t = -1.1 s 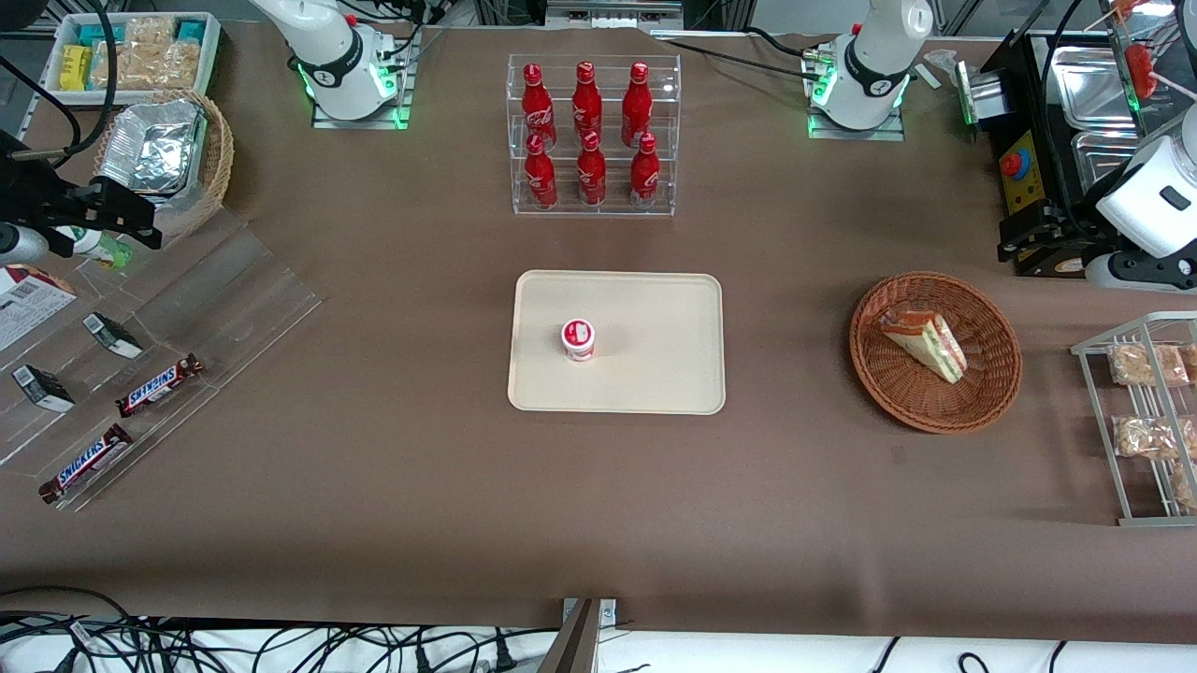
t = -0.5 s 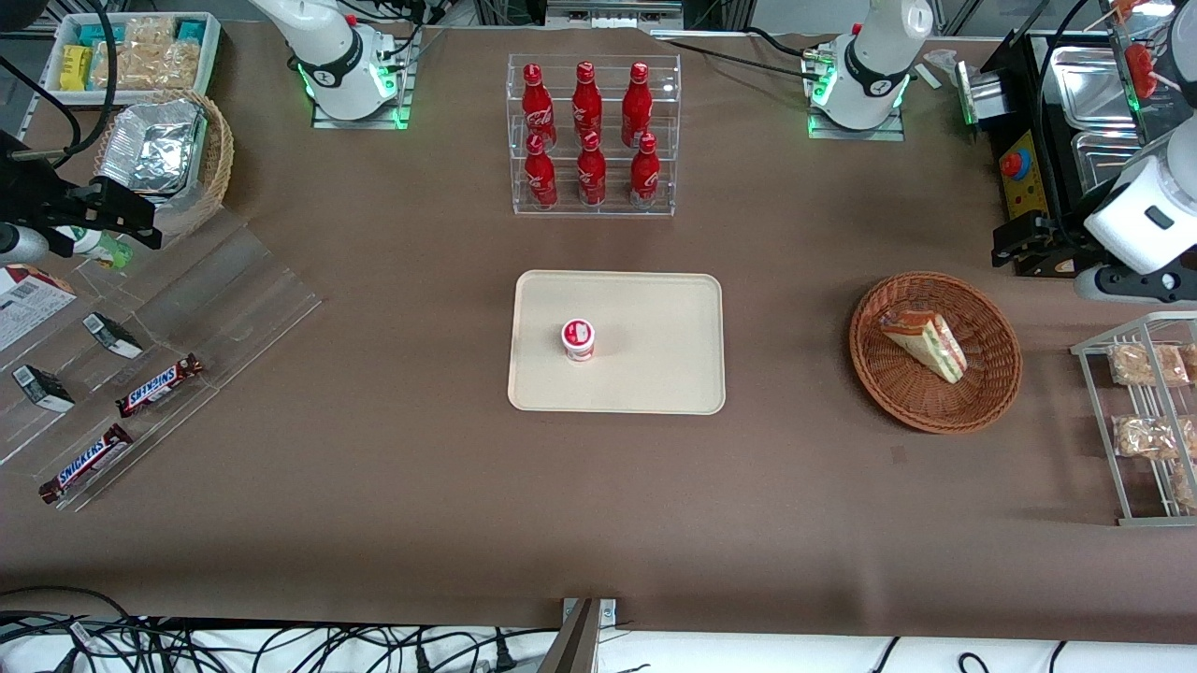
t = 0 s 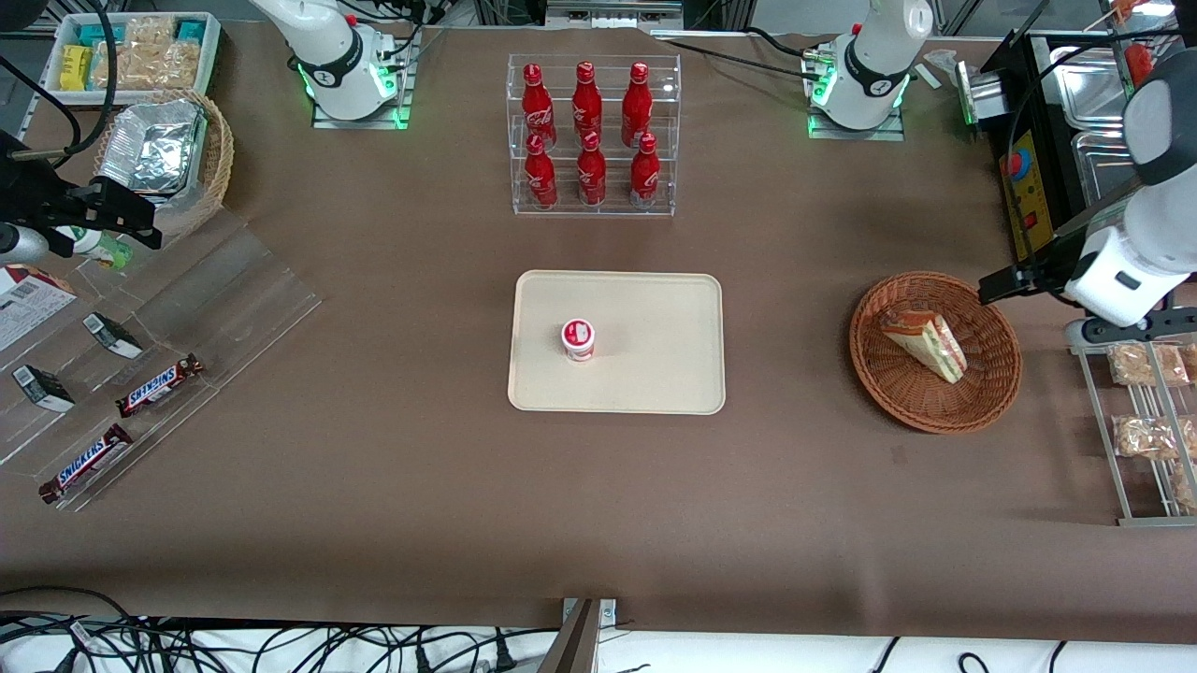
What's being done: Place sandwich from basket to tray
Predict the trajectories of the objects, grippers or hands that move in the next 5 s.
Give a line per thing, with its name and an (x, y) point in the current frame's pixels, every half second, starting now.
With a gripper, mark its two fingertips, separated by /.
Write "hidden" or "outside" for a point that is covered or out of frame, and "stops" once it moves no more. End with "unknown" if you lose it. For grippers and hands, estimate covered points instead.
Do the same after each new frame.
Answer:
wrapped triangular sandwich: (928, 344) (928, 344) (928, 344) (928, 344) (928, 344) (928, 344) (940, 346) (998, 338) (981, 338) (874, 321) (772, 296)
gripper: (985, 297)/(1050, 288) (956, 324)/(1006, 300) (930, 335)/(970, 305) (915, 344)/(950, 313) (901, 354)/(933, 324) (906, 346)/(928, 329) (925, 337)/(938, 328) (986, 329)/(1002, 320) (971, 324)/(989, 317) (863, 300)/(876, 299) (764, 264)/(776, 265)

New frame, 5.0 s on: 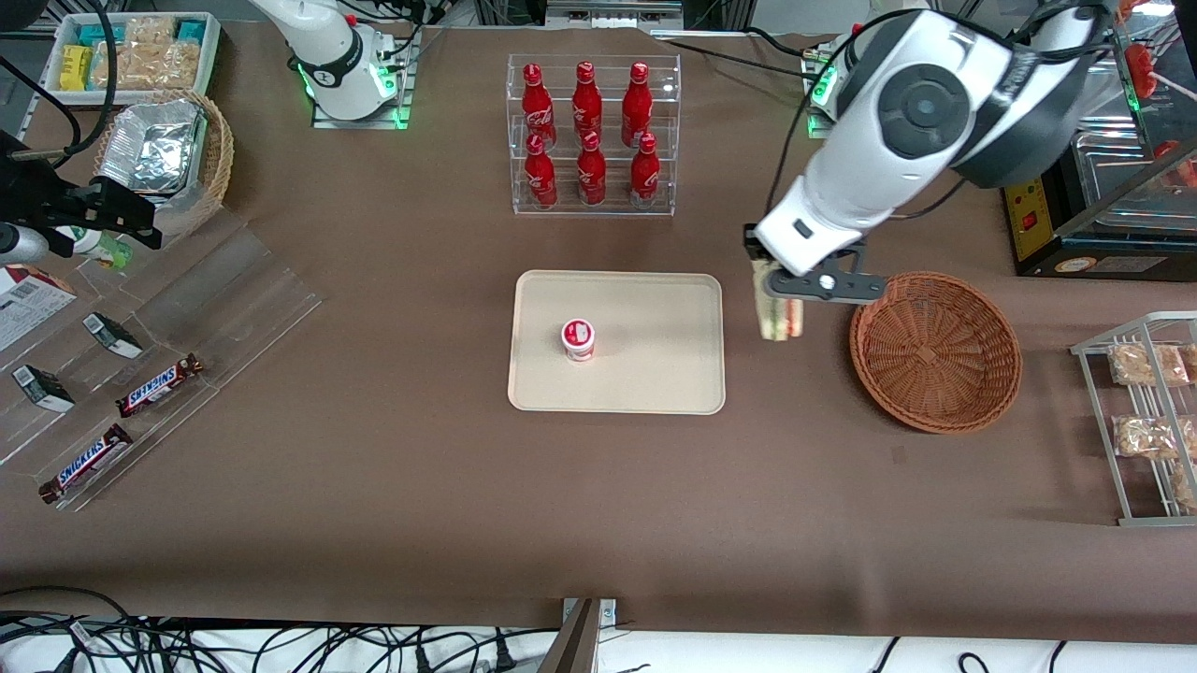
wrapped triangular sandwich: (778, 295) (704, 302) (677, 316) (660, 324) stops
gripper: (772, 265)/(784, 266) (693, 272)/(704, 273) (669, 292)/(678, 293) (654, 308)/(663, 308) (656, 312)/(667, 312) (642, 314)/(683, 316) (665, 336)/(720, 326) (740, 355)/(800, 333) (800, 347)/(862, 321) (909, 302)/(980, 286) (965, 261)/(1041, 258)

